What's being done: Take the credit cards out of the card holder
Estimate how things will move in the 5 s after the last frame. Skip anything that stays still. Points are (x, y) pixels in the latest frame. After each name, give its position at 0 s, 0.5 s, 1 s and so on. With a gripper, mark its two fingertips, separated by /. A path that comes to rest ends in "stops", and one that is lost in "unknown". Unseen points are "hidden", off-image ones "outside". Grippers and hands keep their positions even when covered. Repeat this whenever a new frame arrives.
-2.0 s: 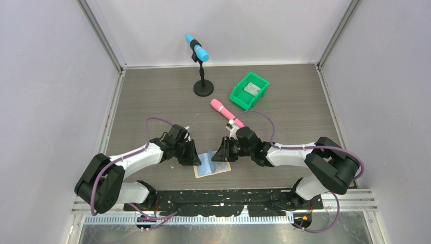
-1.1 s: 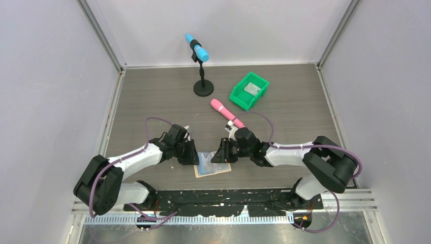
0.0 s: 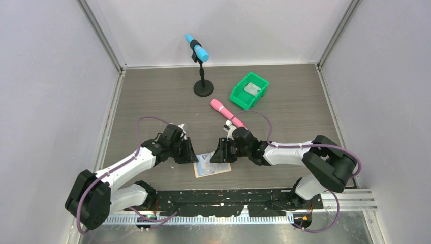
first white credit card: (207, 162) (208, 162) (208, 162) (208, 162) (210, 162) (213, 161) (216, 159) (220, 157) (220, 154) (221, 150) (225, 141)
robot's left gripper: (194, 161)/(197, 160) (197, 162)/(199, 162) (199, 162)/(200, 162) (200, 162)/(201, 162) (200, 163)/(201, 162) (201, 163)/(202, 162) (201, 162)/(202, 162) (199, 163)/(201, 162) (198, 154)/(203, 153) (202, 150)/(209, 150) (213, 142)/(218, 139)
robot's right gripper: (210, 161)/(215, 161) (210, 161)/(215, 161) (210, 162)/(216, 161) (209, 161)/(214, 161) (212, 161)/(212, 161) (214, 161)/(214, 161) (217, 160)/(217, 160) (224, 156)/(225, 156) (226, 158)/(227, 158) (227, 149)/(227, 149) (232, 137)/(232, 137)

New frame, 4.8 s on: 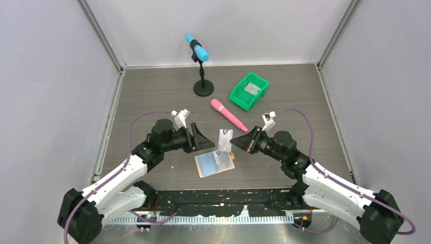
first white credit card: (225, 140) (225, 141) (225, 142) (224, 156) (224, 157) (225, 157) (233, 140) (241, 123) (249, 106) (257, 90) (255, 87)
robot's left gripper: (208, 146)/(214, 144) (220, 142)/(223, 141) (220, 145)/(221, 144) (219, 157)/(220, 157) (219, 159)/(219, 159) (219, 159)/(219, 159) (219, 160)/(219, 160) (205, 151)/(216, 155) (182, 146)/(200, 150) (167, 146)/(187, 152) (166, 146)/(186, 152)
robot's right gripper: (231, 140)/(231, 140) (232, 138)/(232, 138) (231, 142)/(233, 142) (231, 142)/(234, 139) (228, 148)/(231, 145) (227, 150)/(230, 147) (228, 151)/(228, 151) (231, 140)/(232, 140) (250, 109)/(250, 109) (263, 88)/(263, 89) (261, 84)/(261, 84)

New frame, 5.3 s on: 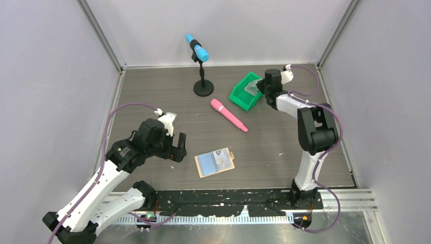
robot's left gripper: (166, 146)/(186, 153) (167, 146)/(186, 153) (168, 147)/(187, 154) (167, 147)/(186, 153) (167, 148)/(187, 152) (182, 153)/(198, 153) (190, 154)/(202, 151) (196, 153)/(206, 150) (201, 156)/(210, 153) (204, 159)/(213, 157) (207, 159)/(214, 157)
robot's right gripper: (259, 82)/(260, 83) (259, 81)/(259, 81) (259, 82)/(260, 83) (261, 79)/(263, 80) (259, 71)/(263, 73) (235, 123)/(240, 123) (221, 150)/(226, 149) (224, 159)/(230, 158) (224, 160)/(231, 159) stops

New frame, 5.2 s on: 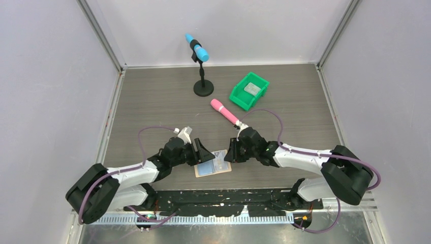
second white credit card: (220, 161) (219, 161) (219, 161) (218, 161) (218, 161) (218, 161) (217, 161) (214, 162) (209, 161) (211, 163) (215, 167)
robot's left gripper: (207, 158)/(214, 155) (206, 158)/(214, 155) (208, 159)/(215, 157) (210, 161)/(216, 158) (211, 161)/(217, 159) (212, 161)/(214, 160) (212, 161)/(212, 161) (209, 161)/(210, 161) (204, 160)/(204, 160) (203, 161)/(203, 161) (209, 167)/(209, 167)
robot's right gripper: (225, 159)/(228, 159) (224, 161)/(227, 161) (223, 161)/(225, 161) (223, 161)/(225, 161) (223, 162)/(224, 162) (223, 162)/(224, 162) (223, 162)/(224, 162) (225, 162)/(226, 162) (228, 159)/(230, 159) (220, 149)/(224, 147) (220, 155)/(223, 150)

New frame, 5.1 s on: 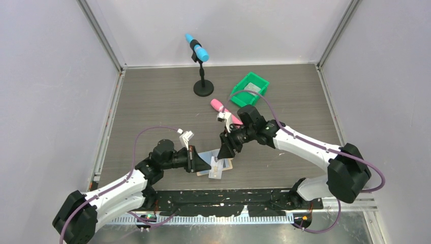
second white credit card: (216, 168) (218, 169) (220, 162) (232, 133) (247, 98) (256, 86) (253, 87) stops
robot's left gripper: (210, 166)/(211, 166) (212, 166)/(212, 166) (206, 163)/(214, 166) (187, 151)/(203, 154) (172, 148)/(191, 150) (170, 148)/(189, 150) (170, 148)/(189, 150) (170, 148)/(189, 150) (170, 149)/(189, 150) (170, 150)/(189, 152) (171, 155)/(189, 154)
robot's right gripper: (218, 158)/(221, 152) (218, 159)/(219, 158) (219, 158)/(219, 157) (233, 122)/(233, 122) (253, 94)/(253, 94) (263, 80)/(263, 80) (261, 81)/(261, 81) (261, 82)/(261, 83) (262, 80)/(263, 81) (264, 80)/(266, 83) (246, 85)/(254, 89)

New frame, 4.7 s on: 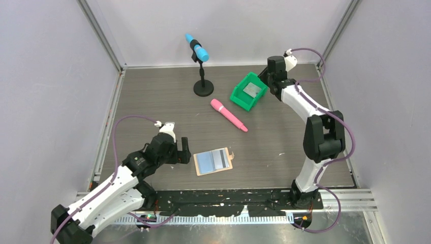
robot's left gripper: (171, 153)/(190, 154) (167, 156)/(185, 153) (153, 154)/(172, 147) (152, 157)/(169, 149) (152, 159)/(170, 150) (152, 159)/(170, 151) (152, 159)/(170, 151) (153, 159)/(170, 151) (159, 160)/(176, 153) (181, 161)/(190, 159) (194, 163)/(198, 161)
robot's right gripper: (261, 74)/(265, 78) (224, 116)/(235, 116) (201, 157)/(215, 153) (199, 165)/(214, 160) (199, 165)/(213, 160) (197, 165)/(212, 159) (199, 165)/(210, 161) (199, 164)/(207, 161) (201, 163)/(208, 161) (202, 162)/(208, 161) (204, 161)/(210, 161)

